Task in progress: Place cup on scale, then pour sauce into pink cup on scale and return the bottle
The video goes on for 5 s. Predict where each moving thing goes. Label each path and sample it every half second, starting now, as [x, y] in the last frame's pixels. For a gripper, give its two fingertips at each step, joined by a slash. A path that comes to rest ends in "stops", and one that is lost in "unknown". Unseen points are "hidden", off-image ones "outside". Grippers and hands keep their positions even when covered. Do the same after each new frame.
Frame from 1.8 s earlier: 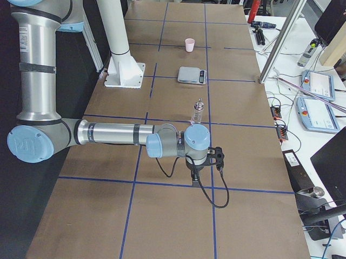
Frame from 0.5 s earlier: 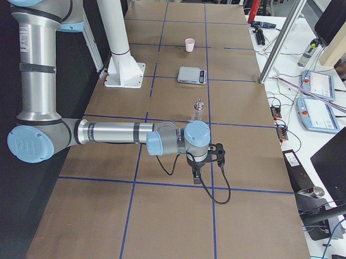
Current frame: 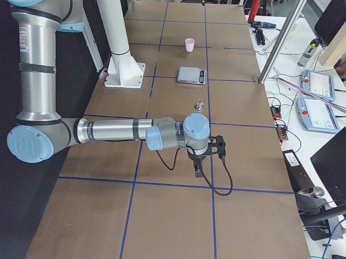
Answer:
pink cup: [190, 45] [190, 45] [190, 45] [190, 45] [190, 45] [190, 45] [189, 44] [189, 43] [188, 42] [194, 47] [197, 56]
robot's left gripper: [207, 3]/[205, 7] [206, 14]/[204, 18] [202, 24]/[203, 28] [195, 31]/[196, 35] [190, 36]/[192, 40] [189, 38]/[191, 43] [188, 40]/[190, 44] [189, 43]/[189, 43] [189, 39]/[189, 39] [192, 40]/[192, 40] [196, 54]/[197, 55]
robot's right gripper: [197, 155]/[199, 173] [199, 149]/[202, 167] [198, 149]/[200, 168] [198, 148]/[200, 167] [199, 147]/[201, 166] [199, 147]/[202, 165] [199, 147]/[202, 165] [199, 147]/[202, 165] [199, 146]/[202, 164] [200, 144]/[202, 162] [200, 132]/[201, 150]

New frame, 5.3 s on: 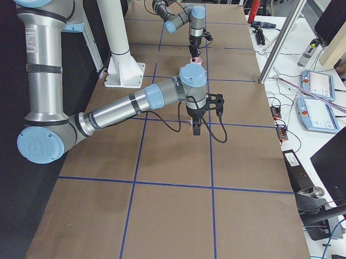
robot's left gripper: [194, 62]/[194, 63] [191, 65]/[191, 65] [191, 65]/[191, 65] [190, 59]/[193, 63] [190, 43]/[194, 48] [193, 27]/[195, 32] [193, 24]/[195, 29] [196, 16]/[196, 22] [198, 12]/[197, 18] stops
robot's right gripper: [198, 116]/[198, 133] [199, 102]/[198, 118] [197, 95]/[196, 111] [195, 90]/[194, 105] [188, 82]/[186, 95] [183, 89]/[182, 101] [183, 97]/[183, 109] [186, 103]/[187, 115] [187, 104]/[188, 116] [189, 103]/[190, 114] [190, 108]/[191, 119]

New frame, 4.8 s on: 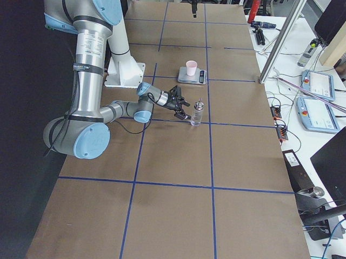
clear glass sauce bottle with metal spout: [197, 113] [197, 113] [197, 113] [197, 113] [197, 113] [197, 113] [198, 113] [199, 111] [201, 103] [203, 95] [205, 88]
robot's left gripper: [198, 12]/[197, 18] [198, 12]/[197, 19] [198, 12]/[197, 19] [198, 12]/[197, 19] [198, 13]/[197, 19] [198, 13]/[197, 19] [198, 13]/[197, 19] [198, 12]/[197, 19] [198, 12]/[197, 18] [198, 11]/[197, 18] [203, 4]/[199, 10]
robot's right gripper: [190, 106]/[191, 117] [191, 110]/[191, 120] [192, 112]/[193, 123] [192, 110]/[194, 121] [193, 110]/[195, 121] [197, 110]/[198, 120] [198, 110]/[199, 121] [201, 108]/[203, 115] [204, 99]/[208, 105] [206, 90]/[210, 95] [207, 90]/[212, 93]

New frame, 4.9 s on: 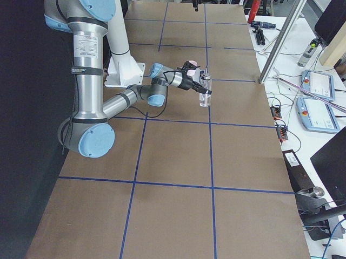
clear glass sauce bottle with metal spout: [205, 89] [205, 81] [205, 72] [204, 68] stops
robot's left gripper: [202, 6]/[199, 12] outside outside stops
robot's right gripper: [207, 89]/[211, 93] [210, 84]/[215, 84] [206, 75]/[210, 72] [205, 70]/[207, 65] [205, 69]/[207, 62] [206, 71]/[206, 63] [205, 73]/[206, 66] [206, 72]/[206, 64] stops

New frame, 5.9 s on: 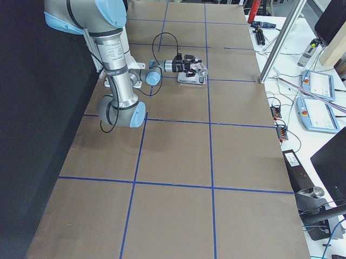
clear glass sauce bottle with metal spout: [200, 68] [199, 69] [198, 69] [198, 66] [197, 69] [198, 77] [198, 86] [200, 102] [199, 111] [198, 113] [197, 114]
robot's right gripper: [203, 71]/[202, 62] [201, 72]/[201, 64] [201, 71]/[200, 63] [200, 69]/[201, 63] [200, 68]/[201, 65] [200, 74]/[201, 74] [200, 85]/[202, 89] [204, 103]/[204, 111] [202, 110]/[201, 118] [201, 112]/[200, 120] [201, 112]/[200, 120]

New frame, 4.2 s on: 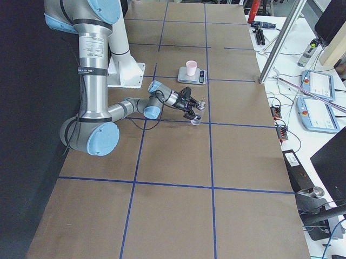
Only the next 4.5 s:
robot's right gripper: [202, 111]/[201, 119] [201, 113]/[200, 121] [200, 112]/[199, 119] [199, 112]/[198, 119] [198, 110]/[197, 119] [198, 108]/[196, 119] [192, 108]/[190, 118] [182, 102]/[181, 113] [180, 91]/[179, 102] [189, 97]/[189, 108]

